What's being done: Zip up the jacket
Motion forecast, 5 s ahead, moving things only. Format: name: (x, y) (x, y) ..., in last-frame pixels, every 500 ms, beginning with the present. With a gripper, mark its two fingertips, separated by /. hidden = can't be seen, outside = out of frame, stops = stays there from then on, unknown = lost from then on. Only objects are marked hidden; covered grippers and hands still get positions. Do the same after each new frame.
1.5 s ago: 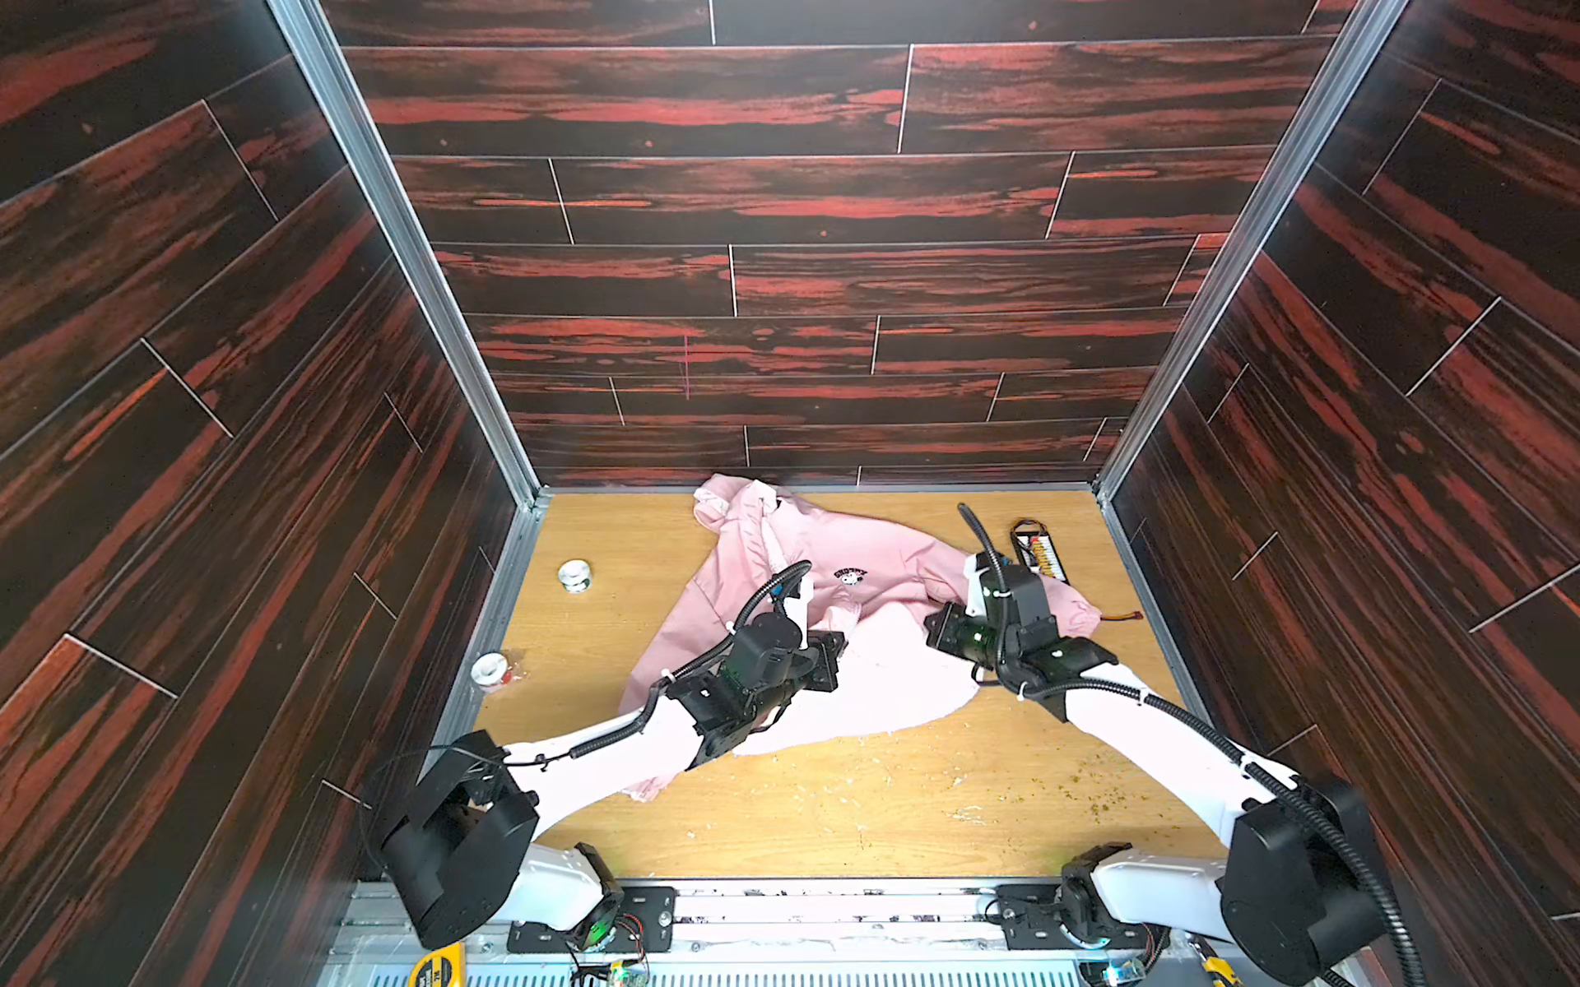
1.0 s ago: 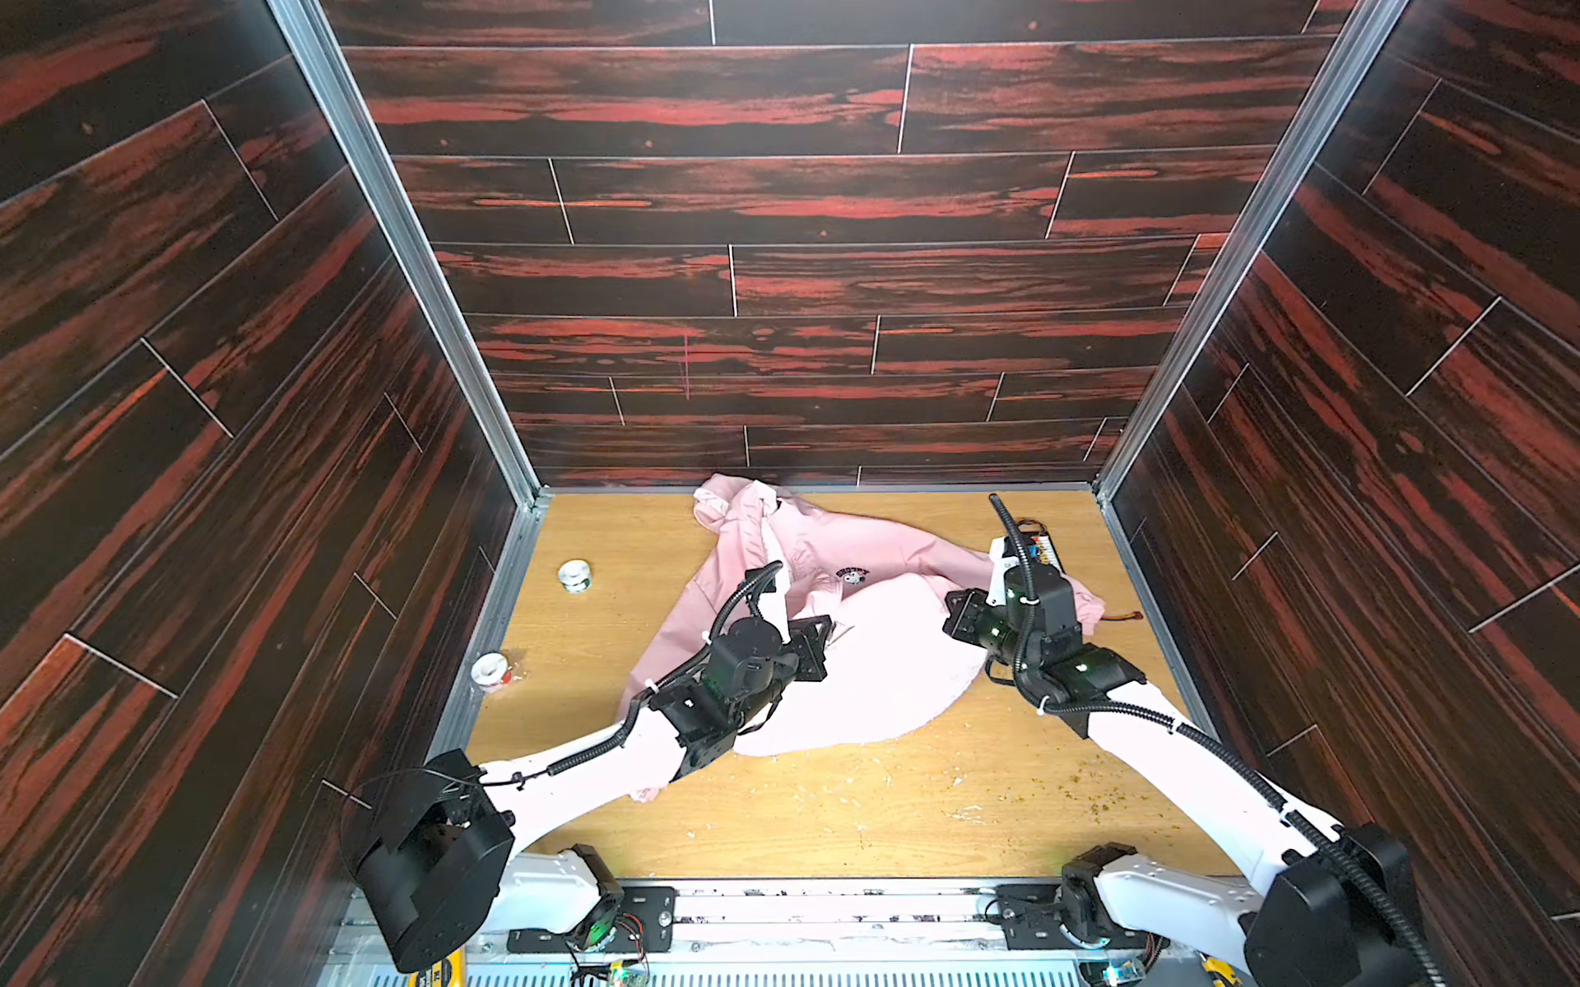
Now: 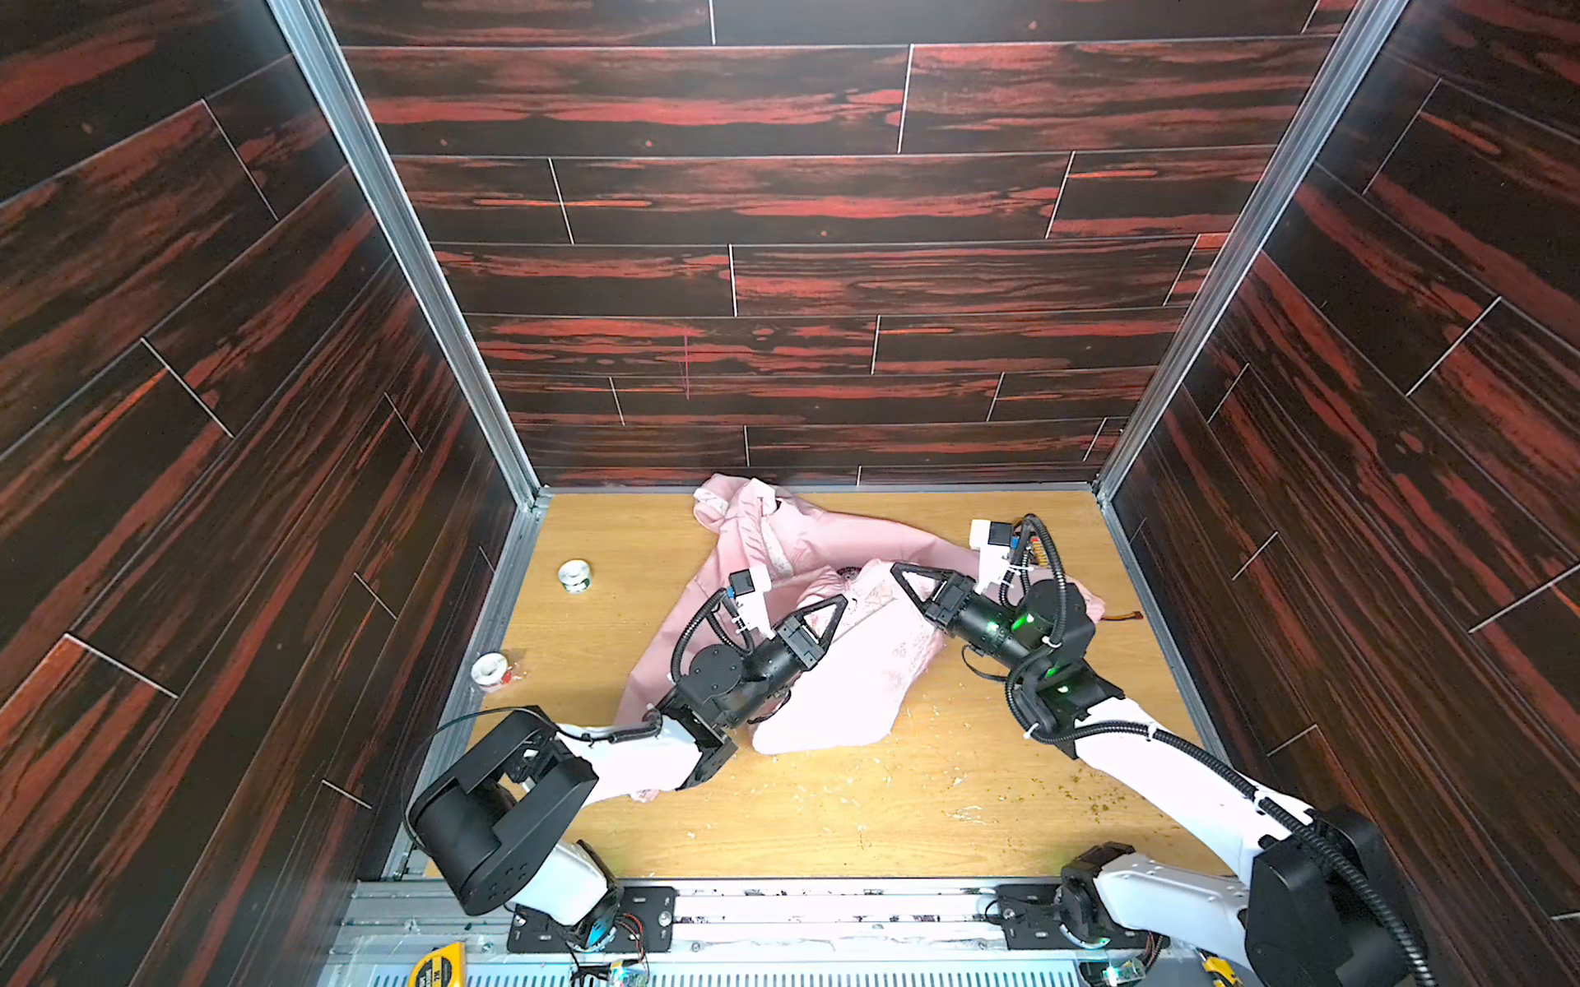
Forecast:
robot's left gripper: (846, 601)/(846, 601) (848, 591)/(848, 590) (848, 579)/(848, 579) (844, 570)/(844, 569) (844, 566)/(844, 566) (843, 564)/(843, 564) (842, 562)/(842, 562) (841, 561)/(841, 561) (836, 558)/(836, 557) (836, 552)/(836, 552) (840, 544)/(840, 543)
robot's right gripper: (893, 568)/(893, 568) (880, 566)/(880, 566) (880, 559)/(880, 559) (874, 544)/(874, 544) (866, 544)/(866, 544) (868, 543)/(868, 543) (864, 545)/(864, 545) (861, 547)/(861, 548) (858, 546)/(858, 546) (857, 536)/(857, 536) (859, 532)/(859, 532)

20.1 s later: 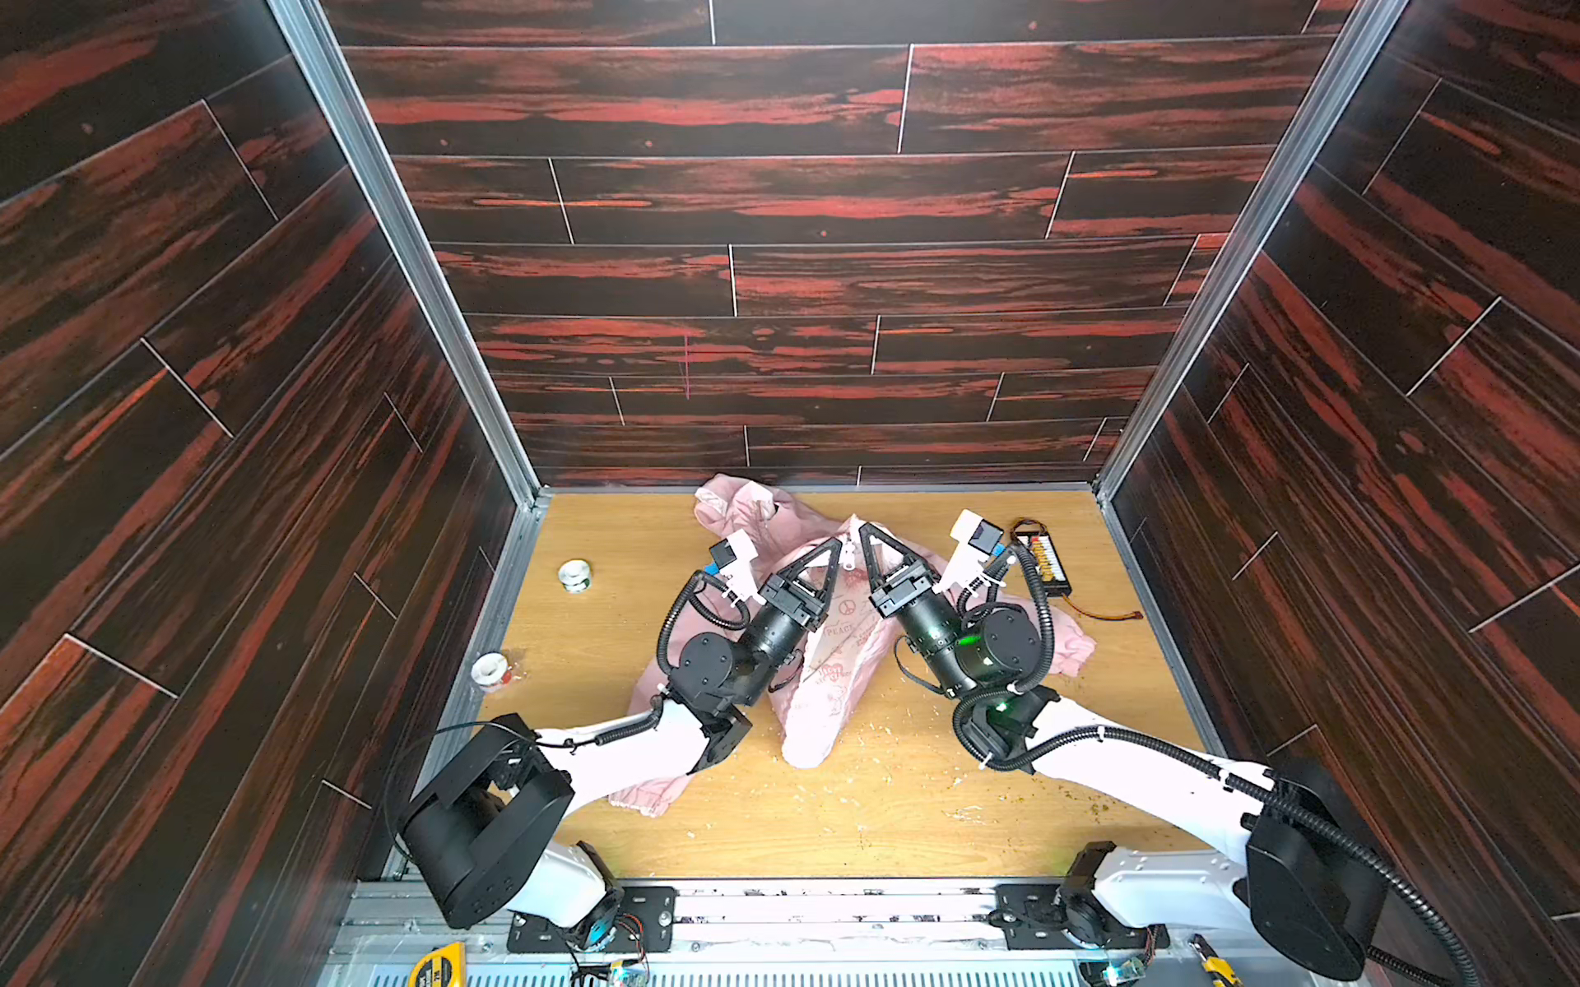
pink jacket: (807, 624) (812, 634) (816, 644) (833, 654) (846, 649) stops
robot's left gripper: (841, 544)/(841, 543) (841, 540)/(841, 540) (848, 525)/(847, 524) (862, 487)/(862, 487) (879, 480)/(879, 480) stops
robot's right gripper: (863, 528)/(863, 528) (860, 530)/(861, 530) (881, 525)/(881, 525) (908, 495)/(908, 495) (919, 477)/(919, 477) (926, 468)/(926, 468) stops

